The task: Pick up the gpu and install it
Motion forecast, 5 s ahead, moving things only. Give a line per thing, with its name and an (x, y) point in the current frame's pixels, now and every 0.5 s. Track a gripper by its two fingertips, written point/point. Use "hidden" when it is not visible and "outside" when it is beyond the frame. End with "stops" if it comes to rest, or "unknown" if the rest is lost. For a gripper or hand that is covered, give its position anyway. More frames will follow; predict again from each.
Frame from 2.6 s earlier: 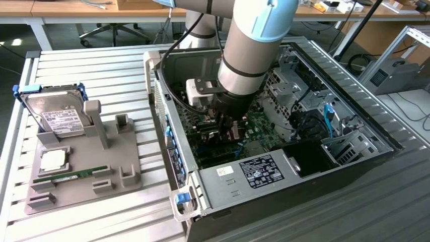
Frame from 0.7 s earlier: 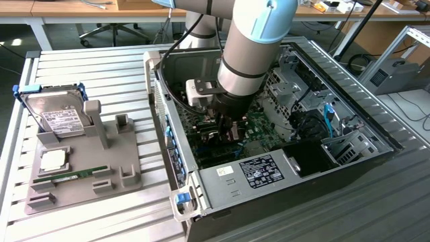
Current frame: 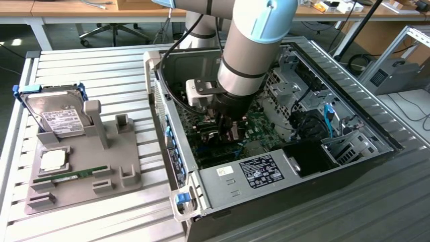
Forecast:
gripper: (217, 133)/(219, 139) (217, 130)/(220, 142) (216, 125)/(221, 144) (217, 121)/(222, 140) (218, 115)/(223, 135) (218, 114)/(224, 133) (217, 114)/(224, 133) (217, 112)/(225, 131) (218, 106)/(227, 126) (218, 104)/(227, 123) (219, 103)/(228, 122)

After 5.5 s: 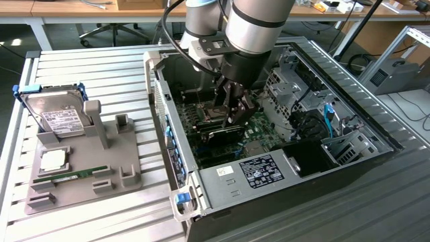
gripper: (219, 103)/(228, 122) (219, 103)/(228, 122) (220, 106)/(226, 120) (222, 112)/(223, 114) (223, 113)/(223, 113) (223, 113)/(223, 113) (223, 113)/(223, 113) (222, 115)/(222, 116) (221, 118)/(221, 118) (219, 117)/(219, 118) (218, 118)/(218, 118)

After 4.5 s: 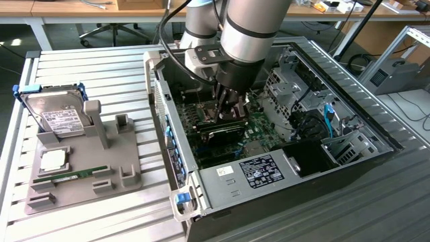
gripper: (219, 117)/(219, 118) (218, 118)/(218, 118) (217, 121)/(217, 121) (216, 124)/(216, 124) stops

